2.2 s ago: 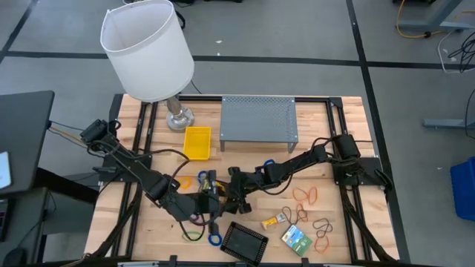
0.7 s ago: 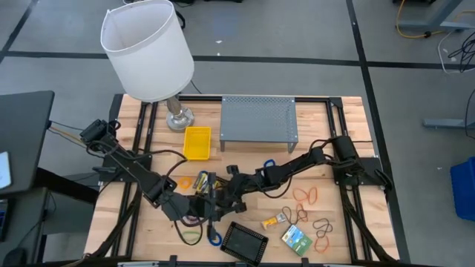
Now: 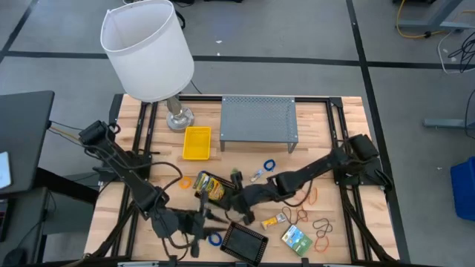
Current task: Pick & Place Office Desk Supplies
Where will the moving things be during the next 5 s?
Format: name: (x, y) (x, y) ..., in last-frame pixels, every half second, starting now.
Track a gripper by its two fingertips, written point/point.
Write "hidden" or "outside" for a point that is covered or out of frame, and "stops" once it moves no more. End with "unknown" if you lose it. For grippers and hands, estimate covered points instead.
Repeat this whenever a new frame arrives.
green and blue box: (297, 240) (297, 240) (297, 240) (297, 240) (297, 240) (297, 240) (296, 239) (287, 225) (268, 208) (240, 191) (228, 187)
robot's left gripper: (228, 223)/(227, 229) (211, 207)/(210, 212) (207, 203)/(206, 208) (207, 203)/(206, 208) (207, 203)/(206, 208) (207, 203)/(206, 208) (207, 201)/(207, 206) stops
robot's right gripper: (224, 202)/(224, 202) (257, 222)/(256, 221) (285, 233)/(279, 223) (290, 233)/(285, 225) (292, 238)/(286, 230) (291, 235)/(290, 234) (290, 232)/(290, 232) (283, 224)/(283, 224) (269, 200)/(269, 200) (237, 186)/(237, 186) (226, 187)/(226, 187)

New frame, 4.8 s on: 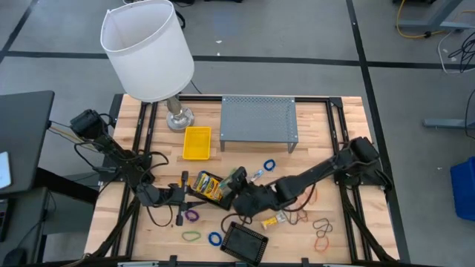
green and blue box: (229, 184) (225, 191) (223, 192) stops
robot's left gripper: (208, 197)/(207, 202) (208, 197)/(207, 202) (208, 196)/(208, 201) (208, 196)/(208, 201) (208, 196)/(208, 201) (200, 221)/(197, 226) (189, 198)/(187, 203) (192, 192)/(191, 194) (196, 173)/(196, 173) stops
robot's right gripper: (228, 185)/(228, 185) (226, 189)/(226, 189) (225, 190)/(225, 190) (223, 188)/(222, 187) (222, 187)/(219, 182) (229, 195)/(229, 195) stops

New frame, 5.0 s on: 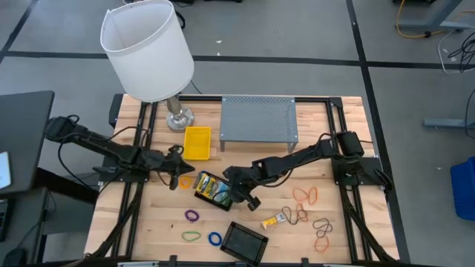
green and blue box: (220, 193) (216, 189) (217, 182) (222, 183) (223, 185) (222, 183) (221, 182) (222, 181) (227, 180) stops
yellow crayon box: (211, 188) (209, 183) (213, 175) (218, 177) (220, 179) (219, 179) (218, 179) (219, 178) (223, 178) stops
black mesh basket: (216, 191) (213, 189) (216, 182) (222, 186) (223, 188) (225, 188) (225, 187) (227, 185) stops
yellow plastic tray: (197, 143) (197, 143) (197, 143) (197, 143) (206, 142) (210, 142) stops
robot's left gripper: (195, 169)/(195, 170) (195, 169)/(195, 170) (197, 170)/(197, 170) (201, 171)/(201, 171) (212, 176)/(212, 177) (212, 180)/(212, 181) (212, 181)/(212, 181) (212, 180)/(212, 181) (211, 180)/(211, 181) (206, 172)/(206, 172) (198, 176)/(198, 176)
robot's right gripper: (230, 197)/(230, 196) (224, 195)/(224, 195) (227, 194)/(227, 194) (237, 199)/(237, 199) (239, 198)/(239, 198) (232, 191)/(232, 191) (227, 188)/(227, 188) (232, 187)/(232, 187) (236, 191)/(236, 191) (238, 197)/(238, 197) (242, 203)/(242, 203)

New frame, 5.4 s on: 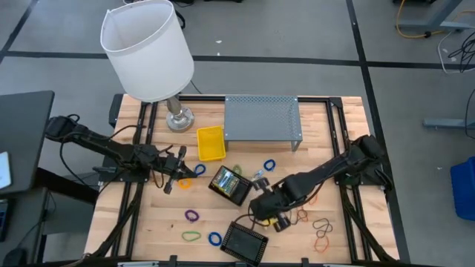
yellow and white glue tube: (274, 220) hidden hidden hidden hidden (254, 200) (239, 196) (240, 192) stops
robot's right gripper: (264, 211)/(262, 207) (274, 220)/(270, 211) (274, 228)/(270, 219) (271, 221)/(270, 218) (266, 212)/(265, 209) (249, 199)/(249, 197) (236, 194)/(236, 192) (237, 189)/(237, 187) (237, 189)/(236, 187) (237, 192)/(236, 182) (236, 192)/(234, 182)

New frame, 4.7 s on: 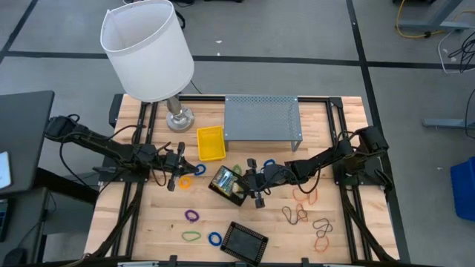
robot's left gripper: (200, 170)/(199, 171) (200, 170)/(199, 171) (200, 170)/(199, 171) (200, 170)/(199, 171) (199, 170)/(199, 170) (193, 166)/(193, 167) (192, 162)/(192, 163) (192, 161)/(192, 161) (191, 168)/(191, 169) (190, 170)/(190, 171) (192, 159)/(192, 160)
robot's right gripper: (236, 193)/(234, 183) (237, 191)/(236, 181) (240, 191)/(238, 182) (240, 192)/(238, 178) (252, 189)/(250, 175) (258, 195)/(255, 181) (275, 183)/(273, 170) (272, 174)/(270, 161) (271, 178)/(268, 166) (271, 178)/(269, 169) (269, 183)/(269, 183)

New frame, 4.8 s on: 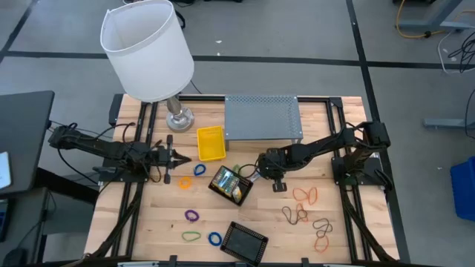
blue hair tie: hidden (262, 185) (257, 206) (252, 227) (249, 244) (249, 246) (250, 248) stops
robot's left gripper: (192, 160)/(192, 161) (192, 159)/(192, 160) (192, 159)/(192, 160) (192, 160)/(192, 161) (191, 169)/(191, 170) (190, 174)/(189, 174) (188, 177)/(188, 177) (193, 173)/(193, 174) (196, 167)/(195, 174) stops
robot's right gripper: (270, 177)/(269, 176) (270, 193)/(270, 193) (260, 215)/(259, 214) (253, 240)/(253, 239) (252, 247)/(252, 246) (252, 246)/(250, 243) (252, 244)/(248, 236) (251, 234)/(247, 226) (257, 218)/(254, 209) (262, 213)/(259, 204) (262, 213)/(259, 204)

